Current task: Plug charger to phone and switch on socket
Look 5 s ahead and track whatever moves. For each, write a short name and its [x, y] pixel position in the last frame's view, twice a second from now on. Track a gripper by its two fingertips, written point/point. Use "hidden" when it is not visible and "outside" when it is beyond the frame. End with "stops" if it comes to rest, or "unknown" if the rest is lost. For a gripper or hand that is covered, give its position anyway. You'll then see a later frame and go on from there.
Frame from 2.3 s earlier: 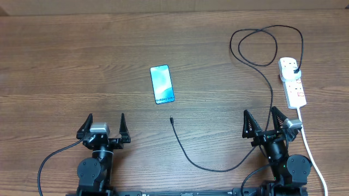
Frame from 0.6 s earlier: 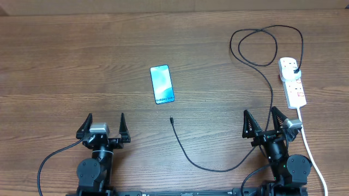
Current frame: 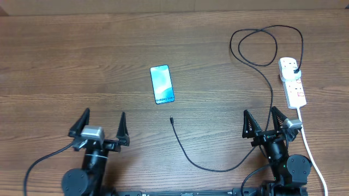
robot's left gripper: [89, 108]/[122, 112] [89, 71]/[126, 81] [117, 53]/[147, 56] [147, 69]/[147, 69] [160, 83]/[160, 83] [159, 79]/[162, 78] [162, 81]/[163, 81] [163, 83]/[163, 83] [155, 75]/[174, 74] [151, 75]/[175, 72] [149, 82]/[172, 79]

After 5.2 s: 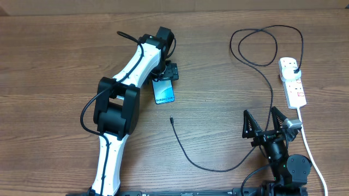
Galaxy smartphone with blue screen: [162, 84] [161, 86] [162, 87] [165, 84] [167, 83] [167, 87] [167, 89] [167, 89] [167, 89] [167, 90] [168, 95]
robot's left gripper: [149, 83]/[172, 80] [149, 91]/[172, 87] [155, 97]/[178, 95] [156, 88]/[179, 86] [157, 82]/[179, 80] [158, 86]/[176, 84] [156, 89]/[179, 87] [156, 89]/[179, 87] [157, 89]/[178, 88] [158, 90]/[178, 89] [160, 98]/[179, 96]

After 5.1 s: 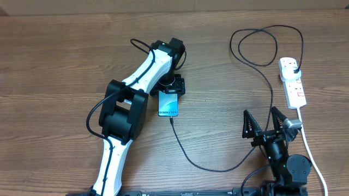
robot's right gripper: [247, 111]/[272, 108] [247, 111]/[272, 108] [247, 111]/[272, 108] [247, 111]/[272, 108] [247, 111]/[272, 108] [247, 111]/[272, 108] [247, 111]/[272, 108] [247, 111]/[272, 108] [249, 110]/[275, 108] [249, 110]/[274, 107] [262, 108]/[291, 102]

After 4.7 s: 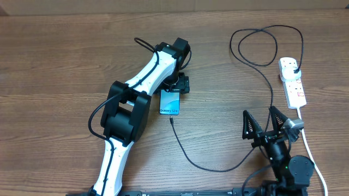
Galaxy smartphone with blue screen: [170, 96] [170, 96] [170, 96] [170, 96] [170, 96] [170, 96] [170, 96] [170, 96] [170, 96] [170, 96] [178, 102]
robot's left gripper: [160, 94]/[182, 93] [160, 94]/[182, 93] [160, 94]/[182, 93] [160, 94]/[182, 93] [160, 94]/[182, 93] [162, 93]/[180, 92] [160, 93]/[182, 92] [161, 93]/[182, 92] [161, 93]/[181, 93] [163, 93]/[180, 93] [174, 101]/[190, 97]
robot's right gripper: [247, 112]/[271, 107] [267, 96]/[297, 94] [251, 77]/[275, 83] [247, 80]/[254, 84] [235, 82]/[249, 90] [208, 96]/[226, 105] [193, 98]/[211, 106] [191, 95]/[209, 102] [188, 97]/[206, 106] [187, 98]/[204, 108] [184, 101]/[201, 110]

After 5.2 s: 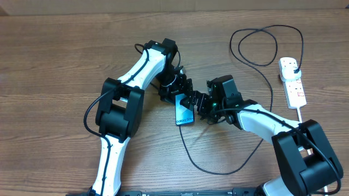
Galaxy smartphone with blue screen: [184, 106] [189, 108] [193, 109] [195, 107] [196, 101] [198, 89] [198, 81] [192, 83] [186, 85] [176, 83] [171, 83]
robot's left gripper: [178, 103]/[194, 99] [184, 107]/[199, 102] [189, 108]/[202, 104] [192, 107]/[205, 102] [192, 106]/[206, 100] [200, 94]/[204, 87] [202, 84]/[203, 81] [207, 80]/[207, 80] [189, 92]/[189, 92] [173, 82]/[174, 82] [172, 84]/[172, 84]
robot's right gripper: [182, 103]/[199, 112] [182, 107]/[198, 114] [187, 111]/[201, 116] [191, 115]/[197, 117] [196, 114]/[196, 114] [198, 96]/[198, 96] [199, 91]/[199, 91] [192, 91]/[203, 98] [202, 96]/[218, 106] [209, 95]/[227, 105] [209, 95]/[228, 105]

